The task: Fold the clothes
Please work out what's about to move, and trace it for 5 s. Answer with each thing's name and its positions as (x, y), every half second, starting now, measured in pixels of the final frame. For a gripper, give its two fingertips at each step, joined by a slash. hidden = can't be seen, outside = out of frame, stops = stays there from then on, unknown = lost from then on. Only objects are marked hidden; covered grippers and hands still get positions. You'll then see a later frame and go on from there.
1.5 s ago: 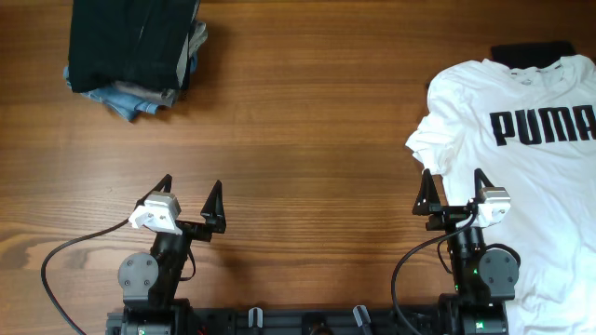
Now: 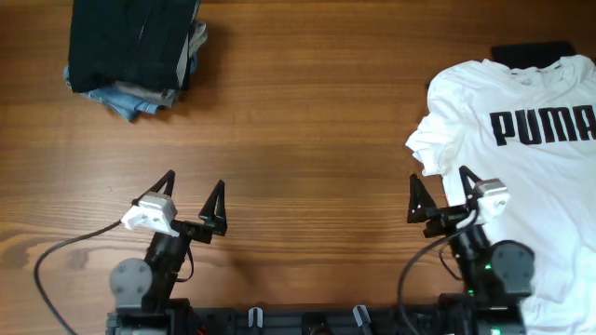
white PUMA T-shirt: (533, 184) (533, 184) (518, 189) (480, 200) (442, 212) (415, 217) (407, 214) (405, 212) (403, 210) (390, 198) (374, 186)
robot's left gripper: (174, 172)/(220, 181) (166, 119)/(212, 106) (172, 109)/(215, 94) (175, 117)/(218, 101) (120, 114)/(166, 91) (235, 97)/(272, 102) (298, 138)/(311, 143) (209, 113)/(209, 113) (304, 117)/(323, 127) (302, 127)/(302, 127) (253, 87)/(271, 90)
robot's right gripper: (413, 175)/(460, 167) (414, 94)/(455, 102) (420, 107)/(439, 112) (436, 120)/(436, 120) (262, 180)/(270, 172) (386, 80)/(423, 82) (392, 85)/(430, 89) (395, 84)/(433, 88) (401, 87)/(440, 92) stops

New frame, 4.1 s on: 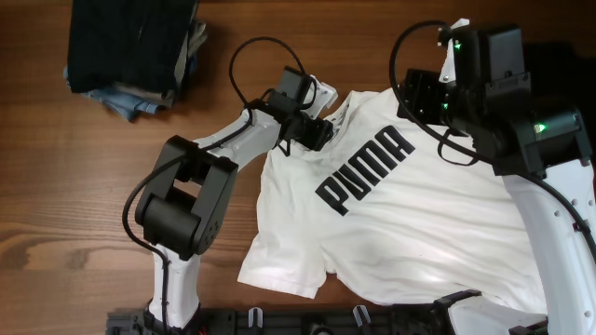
white PUMA T-shirt: (403, 210) (386, 195) (371, 184) (352, 173) (339, 167) (339, 167) (339, 167) (313, 154) (294, 143) (298, 139) (312, 130)
robot's left gripper: (312, 124)/(330, 136) (270, 113)/(270, 113) (280, 85)/(290, 88) (231, 82)/(232, 82) (290, 100)/(290, 100) (258, 108)/(264, 110) (289, 95)/(304, 100) (252, 70)/(258, 70) (251, 80)/(272, 80) (236, 64)/(266, 69) (201, 100)/(238, 103)
robot's right gripper: (401, 88)/(440, 93) (401, 90)/(441, 95) (404, 89)/(444, 95) (391, 112)/(428, 120) (454, 91)/(460, 94) (458, 124)/(459, 124) (540, 100)/(560, 115) (463, 105)/(484, 117) (422, 121)/(443, 132) (456, 31)/(456, 32) (483, 120)/(485, 121)

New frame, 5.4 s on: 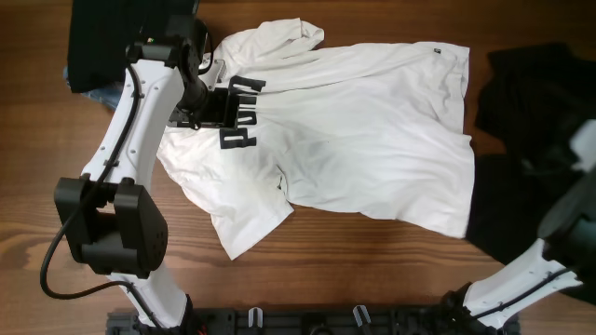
white PUMA T-shirt: (314, 130) (314, 130) (314, 130) (314, 130) (315, 132) (316, 136) (319, 141) (326, 143) (326, 143) (325, 145) (323, 150)
black garment: (540, 169) (544, 168) (547, 168) (553, 166) stops
robot's left gripper: (198, 124)/(235, 127) (195, 126)/(237, 129) (195, 126)/(237, 129) (178, 166)/(204, 160) (210, 212)/(210, 212) (183, 223)/(187, 220) (173, 236)/(196, 216) (176, 207)/(192, 194) (188, 221)/(199, 210) (206, 232)/(206, 232) (183, 233)/(183, 233)
robot's right gripper: (523, 179)/(523, 179) (512, 152)/(519, 160) (568, 217)/(569, 218) (516, 118)/(543, 150) (469, 174)/(496, 206) (438, 210)/(457, 233) (487, 214)/(495, 221) (463, 173)/(489, 198) (462, 167)/(488, 191) (463, 167)/(489, 191) (474, 154)/(501, 177)

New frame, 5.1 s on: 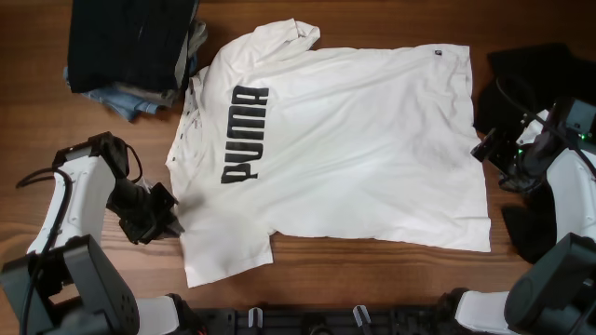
white PUMA T-shirt: (322, 151) (324, 153) (324, 154) (324, 154) (324, 154) (324, 154) (324, 154) (323, 154) (314, 156) (307, 158) (307, 158)
robot's left gripper: (180, 235)/(183, 231) (169, 231)/(188, 212) (154, 180)/(175, 164) (162, 166)/(174, 160) (167, 157)/(167, 157) (155, 160)/(172, 153) (170, 159)/(172, 158) (165, 162)/(165, 162) (144, 169)/(144, 169) stops
robot's right gripper: (473, 152)/(500, 174) (468, 231)/(469, 232) (488, 183)/(501, 196) (474, 166)/(488, 181) (474, 164)/(488, 178) (473, 165)/(488, 179) (474, 163)/(489, 179) (484, 161)/(507, 180) (463, 168)/(486, 180) (447, 170)/(470, 176) (452, 176)/(480, 184)

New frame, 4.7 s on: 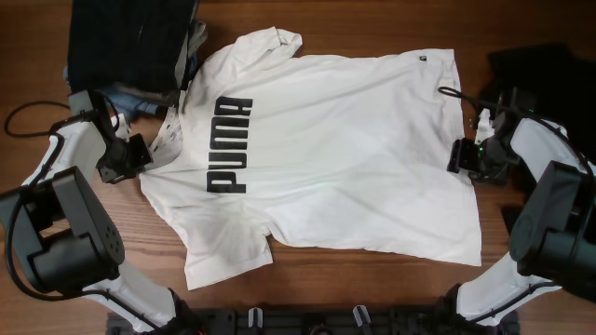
white PUMA T-shirt: (307, 158) (307, 158) (306, 158) (291, 140) (303, 168) (316, 171) (312, 133) (310, 91) (307, 136) (322, 162) (334, 152)
robot's left gripper: (144, 169)/(144, 169) (144, 169)/(144, 169) (139, 164)/(140, 164) (90, 113)/(90, 113) (8, 155)/(8, 155) (60, 123)/(60, 123) (22, 112)/(22, 112) (67, 43)/(67, 43) (41, 86)/(41, 86) (122, 49)/(122, 49) (185, 48)/(224, 50)
robot's right gripper: (450, 170)/(478, 178) (449, 178)/(469, 184) (454, 176)/(455, 176) (510, 112)/(511, 113) (563, 134)/(564, 135) (560, 100)/(561, 101) (590, 116)/(591, 117) (565, 36)/(566, 36) (581, 97)/(581, 98) (541, 80)/(543, 81) (489, 71)/(517, 88)

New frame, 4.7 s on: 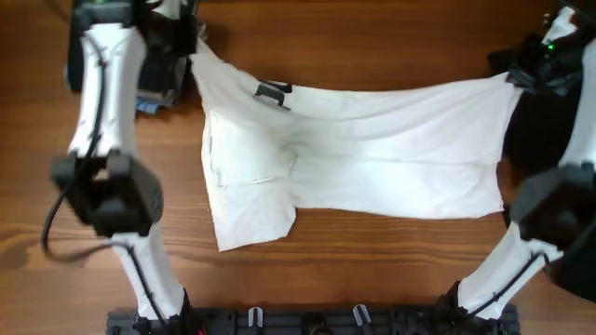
white PUMA T-shirt: (333, 152) (335, 152) (336, 152) (337, 153) (338, 153) (327, 157) (285, 173) (290, 172) stops
robot's left gripper: (192, 44)/(196, 44) (175, 64)/(215, 65) (189, 155)/(216, 152) (198, 177)/(198, 177) (193, 175)/(206, 167) (218, 171)/(219, 171) (152, 195)/(160, 192) (144, 198)/(169, 189) (154, 184)/(180, 172) (156, 230)/(185, 213) (170, 230)/(176, 227)
robot's right gripper: (507, 78)/(511, 80) (493, 97)/(522, 116) (481, 122)/(512, 141) (487, 142)/(517, 163) (479, 154)/(508, 174) (480, 156)/(508, 174) (423, 155)/(450, 167) (460, 157)/(472, 163) (480, 115)/(512, 136) (467, 147)/(499, 174) (456, 160)/(489, 194)

